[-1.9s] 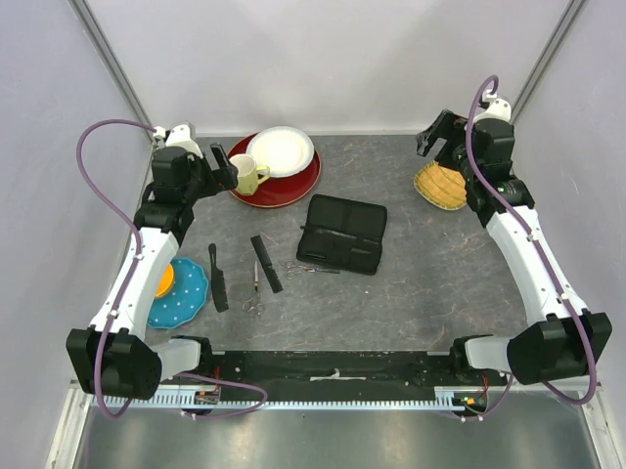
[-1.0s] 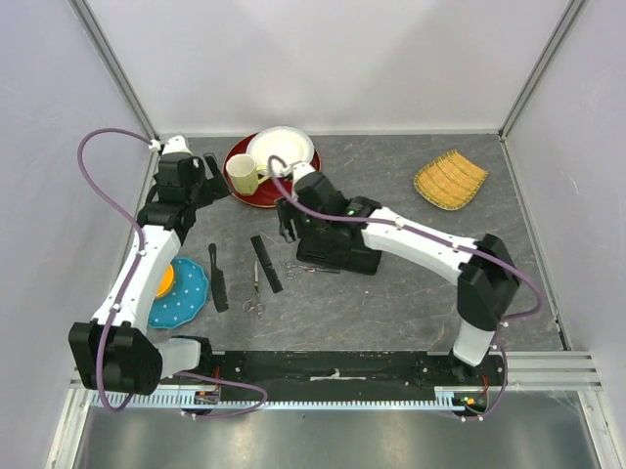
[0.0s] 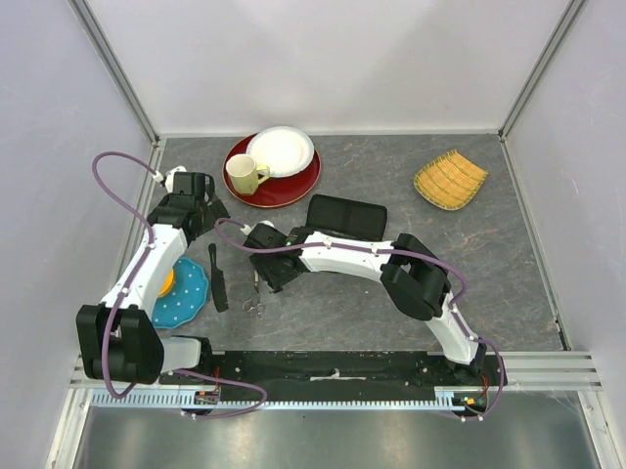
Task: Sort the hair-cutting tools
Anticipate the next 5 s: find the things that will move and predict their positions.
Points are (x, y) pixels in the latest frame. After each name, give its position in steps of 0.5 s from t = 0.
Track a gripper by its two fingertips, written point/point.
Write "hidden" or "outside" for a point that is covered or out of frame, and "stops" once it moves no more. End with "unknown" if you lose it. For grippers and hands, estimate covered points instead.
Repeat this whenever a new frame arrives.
robot's left gripper: (191, 232)/(218, 216) (180, 243)/(205, 224) (178, 246)/(201, 226) (171, 251)/(192, 229) (170, 252)/(191, 229) (173, 252)/(193, 229) (176, 251)/(196, 228) (191, 250)/(209, 228) (220, 233)/(234, 212) (255, 216)/(264, 202) (271, 205)/(272, 204)
robot's right gripper: (272, 287)/(288, 277) (271, 289)/(286, 280) (269, 288)/(283, 280) (272, 288)/(284, 281) (273, 292)/(283, 286) (275, 291)/(282, 287) (280, 288)/(286, 284) (280, 278)/(286, 274) (278, 257)/(285, 254) (272, 245)/(279, 241) (276, 248)/(283, 244)

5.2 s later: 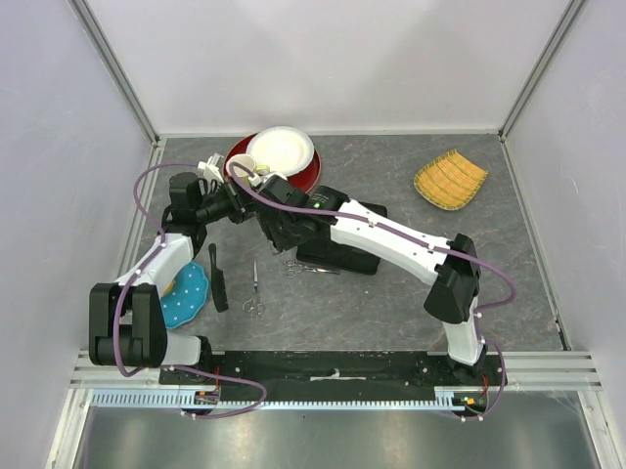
black straight comb: hidden (258, 162) (276, 105) (259, 84) (259, 89) (258, 91) (310, 112) (355, 196) (373, 217) (373, 223) (372, 226)
robot's left gripper: (272, 202)/(272, 202) (266, 157)/(266, 157) (276, 88)/(276, 88) (257, 68)/(257, 68) (258, 73)/(258, 73) (257, 76)/(257, 76) (264, 117)/(273, 101) (293, 184)/(308, 178) (301, 201)/(318, 193) (301, 213)/(319, 208) (306, 211)/(315, 209)
robot's right gripper: (273, 248)/(287, 241) (277, 203)/(311, 192) (302, 140)/(328, 143) (290, 114)/(301, 116) (281, 109)/(288, 111) (285, 107)/(285, 107) (320, 117)/(320, 117) (375, 199)/(375, 199) (398, 219)/(398, 219) (399, 227)/(399, 227) (397, 230)/(397, 230)

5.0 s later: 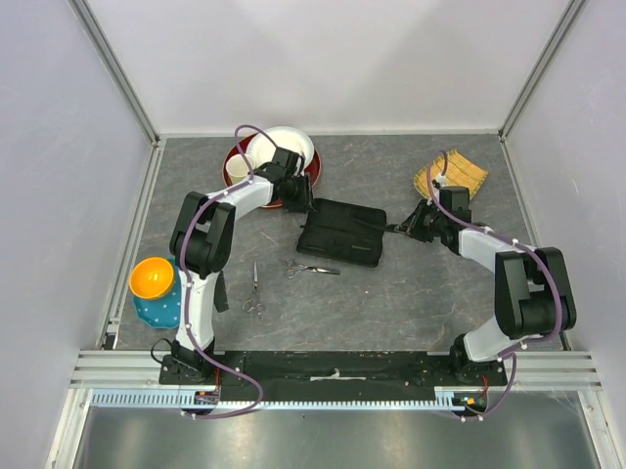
black straight comb: (372, 226) (368, 219) (360, 213) (348, 209) stops
robot's left gripper: (306, 211)/(315, 209) (307, 211)/(317, 210) (306, 211)/(319, 210) (304, 212)/(319, 210) (304, 213)/(316, 212) (304, 213)/(311, 212) (291, 215)/(304, 214) (237, 206)/(254, 201) (206, 228)/(223, 219) (198, 239)/(217, 228) (200, 243)/(218, 231)
robot's right gripper: (397, 230)/(397, 230) (390, 224)/(390, 224) (386, 219)/(386, 219) (369, 218)/(369, 218) (364, 217)/(364, 217) (361, 215)/(374, 219) (377, 213)/(394, 217) (312, 247)/(330, 240) (253, 293)/(272, 281) (250, 301)/(271, 289) (255, 294)/(265, 289)

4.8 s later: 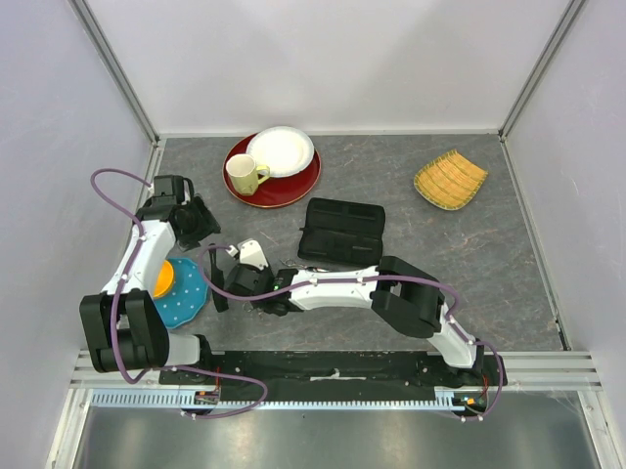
silver pointed scissors: (254, 291) (260, 291) (265, 290) (273, 289) (288, 292) (288, 290) (284, 287) (284, 286) (284, 273) (292, 200) (314, 129)
robot's left gripper: (199, 243)/(217, 230) (200, 244)/(219, 231) (203, 244)/(222, 230) (208, 243)/(227, 229) (230, 250)/(245, 236) (260, 268)/(274, 255) (276, 275)/(289, 264) (284, 273)/(287, 270) (286, 261)/(286, 261) (291, 179)/(291, 179) (312, 103)/(312, 103)
robot's right gripper: (254, 293)/(266, 287) (256, 296)/(261, 293) (267, 297)/(270, 295) (278, 296)/(278, 296) (296, 300)/(296, 300) (297, 297)/(297, 297) (295, 294)/(295, 294) (292, 290)/(292, 290) (283, 283)/(303, 278) (320, 221)/(346, 223) (312, 170)/(332, 172)

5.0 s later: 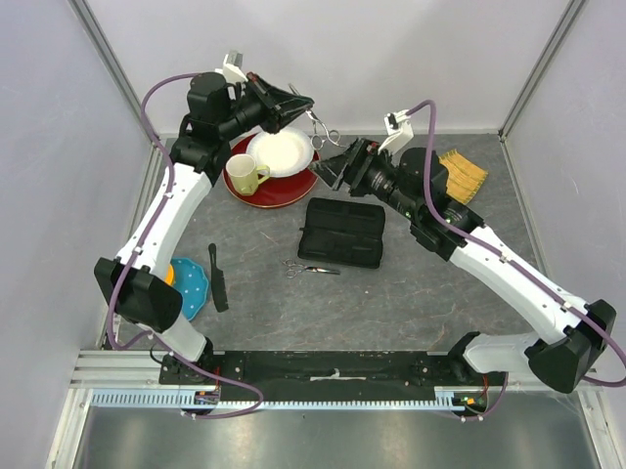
silver pointed scissors: (316, 122) (315, 109) (318, 115) (325, 123) (331, 131) (345, 167) (364, 226) (378, 266) stops
robot's left gripper: (312, 101)/(312, 101) (305, 89)/(305, 89) (305, 100)/(305, 100) (305, 103)/(305, 103) (304, 112)/(306, 94) (298, 168)/(308, 154) (313, 239)/(322, 235) (307, 260)/(315, 257) (305, 261)/(312, 259) stops
robot's right gripper: (311, 165)/(331, 168) (313, 132)/(326, 136) (316, 118)/(324, 122) (313, 117)/(318, 120) (316, 122)/(316, 122) (368, 163)/(368, 163) (373, 244)/(373, 244) (379, 267)/(379, 267) stops

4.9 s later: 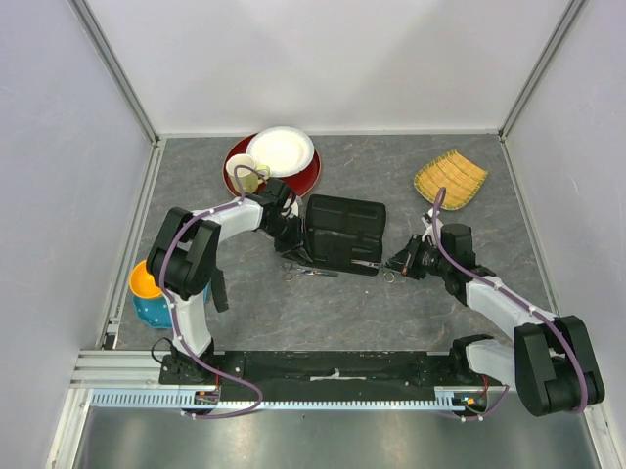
robot's right gripper: (382, 265)/(382, 265) (381, 265)/(381, 265) (378, 265)/(378, 265) (376, 266)/(376, 266) (373, 265)/(373, 265) (367, 263)/(367, 263) (364, 259)/(381, 265) (383, 258)/(400, 263) (385, 264)/(402, 270) (387, 266)/(395, 271) (388, 266)/(394, 271)

